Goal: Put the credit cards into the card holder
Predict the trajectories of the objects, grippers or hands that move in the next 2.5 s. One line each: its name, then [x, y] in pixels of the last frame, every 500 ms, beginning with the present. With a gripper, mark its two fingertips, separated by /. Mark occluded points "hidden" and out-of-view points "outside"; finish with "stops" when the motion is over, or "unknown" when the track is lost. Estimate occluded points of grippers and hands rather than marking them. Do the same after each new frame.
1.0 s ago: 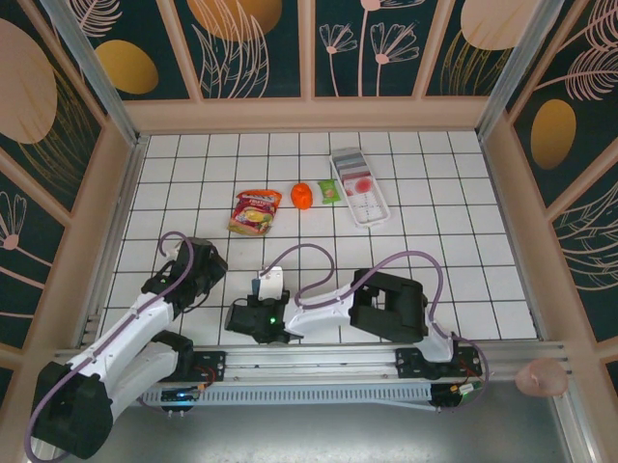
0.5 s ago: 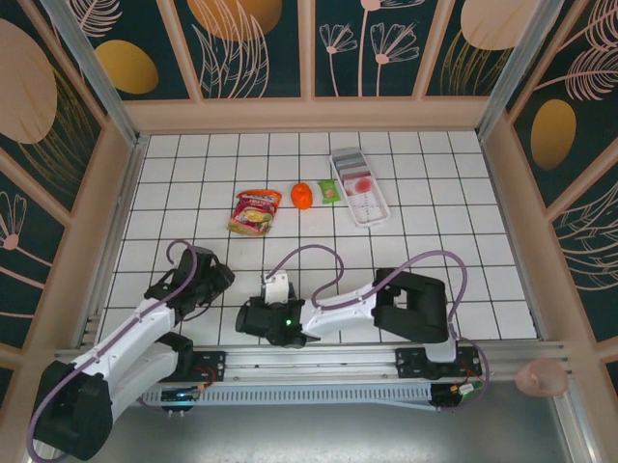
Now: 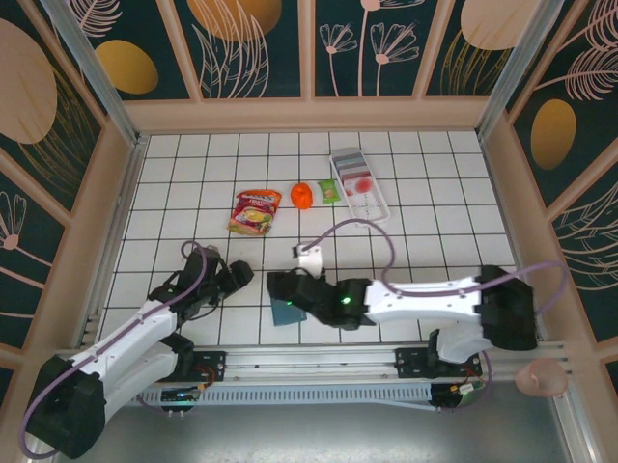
robot's left gripper: [228, 285]/[247, 272] [204, 199]/[235, 188] [174, 207]/[211, 196] [160, 222]/[195, 212] [159, 217]/[194, 209] [160, 214]/[195, 206]
robot's right gripper: [275, 274]/[302, 272] [349, 194]/[387, 189] [431, 195]/[468, 201] [420, 217]/[453, 221] [414, 212]/[447, 215] [418, 205]/[451, 209]

